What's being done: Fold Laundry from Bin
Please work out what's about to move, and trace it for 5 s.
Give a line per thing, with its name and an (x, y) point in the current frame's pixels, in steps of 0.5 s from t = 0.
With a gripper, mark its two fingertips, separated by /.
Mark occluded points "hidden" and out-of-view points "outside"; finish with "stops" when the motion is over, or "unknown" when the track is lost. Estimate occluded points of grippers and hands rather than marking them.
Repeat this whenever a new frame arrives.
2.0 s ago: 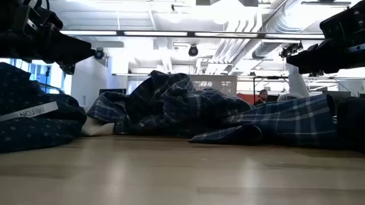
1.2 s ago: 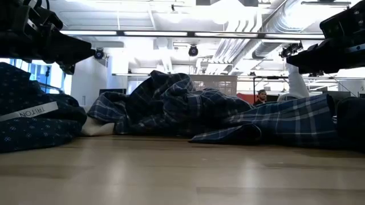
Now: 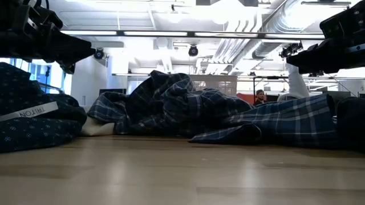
blue plaid shirt: (208, 113) (208, 113) (208, 113) (208, 113) (208, 113) (221, 100) (233, 87) (245, 74) (252, 72) (258, 70) (247, 67)
robot's left gripper: (95, 51)/(91, 45) (97, 35)/(95, 27) (96, 35)/(96, 27) (99, 37)/(98, 29) (95, 38)/(95, 32) (106, 41)/(107, 37) outside outside (156, 1)/outside outside outside
robot's right gripper: (288, 62)/(288, 62) (283, 64)/(283, 64) outside (240, 7)/(240, 7) (170, 44)/(177, 53) (173, 91)/(174, 91) outside outside outside outside outside

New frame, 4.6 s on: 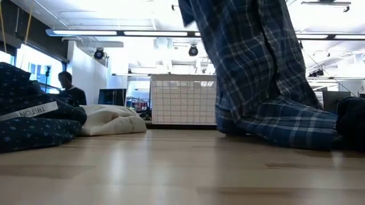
blue plaid shirt: (259, 69) (244, 67) (228, 64) (242, 80) (181, 72) (165, 64) (171, 67) (186, 77) (213, 73) (230, 62) (253, 61)

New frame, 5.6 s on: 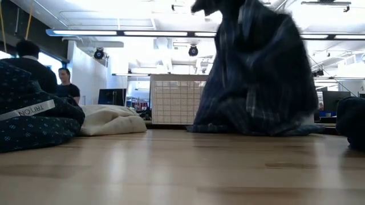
blue plaid shirt: (259, 79) (234, 77) (226, 86) (222, 92) (224, 90) (224, 87) (240, 70) (268, 78) (279, 94) (279, 100) (279, 99)
robot's left gripper: outside outside outside (164, 12)/outside (196, 80)/(206, 72) (208, 56)/(210, 51) outside outside (147, 28)/(147, 27) (200, 62)/(203, 52) (249, 110)/(259, 104)
robot's right gripper: outside outside outside outside outside outside outside outside (231, 31)/(231, 31) (221, 27)/(221, 27) (218, 22)/(218, 22)

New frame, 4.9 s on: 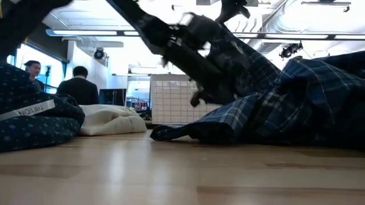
blue plaid shirt: (279, 100) (279, 98) (259, 77) (178, 64) (176, 73) (196, 108) (191, 121) stops
robot's left gripper: (237, 106)/(248, 100) (228, 85)/(228, 85) outside outside outside (171, 32)/(171, 32) (165, 70)/(166, 69) (154, 58)/(156, 53) (172, 71)/(176, 68) (163, 67)/(165, 65) (165, 50)/(166, 49)
robot's right gripper: (217, 24)/(217, 24) (234, 6)/(234, 6) outside outside outside outside (241, 50)/(241, 50) (250, 70)/(253, 74) (209, 81)/(211, 83) (211, 116)/(209, 115) (206, 62)/(206, 62)

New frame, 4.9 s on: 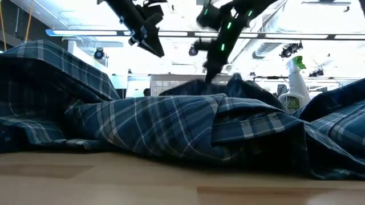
blue plaid shirt: (191, 122) (192, 116) (192, 113) (191, 114) (189, 111) (188, 110) (189, 109) (188, 110) (188, 110) (187, 112) (186, 121)
robot's left gripper: (162, 55)/(164, 55) (183, 19)/(186, 18) (187, 49)/(189, 46) (192, 50)/(192, 50) (186, 14)/(186, 14) outside (183, 1)/(183, 1) (183, 1)/(183, 1) (183, 1)/(183, 1) (160, 14)/(160, 14) (153, 92)/(155, 91)
robot's right gripper: (206, 79)/(206, 79) (206, 27)/(207, 27) (206, 21)/(206, 21) (211, 26)/(211, 26) (203, 14)/(207, 14) (200, 25)/(200, 25) (200, 6)/(201, 7) (221, 20)/(217, 23) (203, 48)/(204, 48) (215, 15)/(215, 15) (231, 104)/(232, 103)

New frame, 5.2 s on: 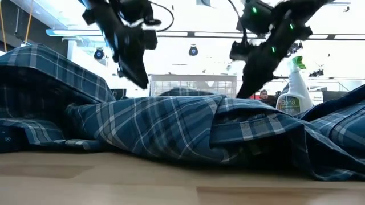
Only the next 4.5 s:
blue plaid shirt: (186, 124) (186, 124) (186, 124) (186, 120) (185, 117) (184, 118) (184, 118) (184, 118) (185, 114) (187, 109)
robot's left gripper: (146, 86)/(147, 82) (171, 84)/(174, 80) (181, 105)/(181, 106) (172, 47)/(172, 47) (166, 47)/(166, 47) (159, 53)/(159, 53) (149, 48)/(149, 48) (163, 42)/(163, 42) (159, 36)/(159, 36) (151, 12)/(151, 12)
robot's right gripper: (235, 100)/(235, 102) (209, 77)/(211, 81) (215, 86)/(215, 90) (215, 67)/(210, 67) (202, 68)/(201, 70) (205, 102)/(207, 103) (228, 42)/(228, 43) (217, 82)/(210, 81) (210, 91)/(210, 91) outside

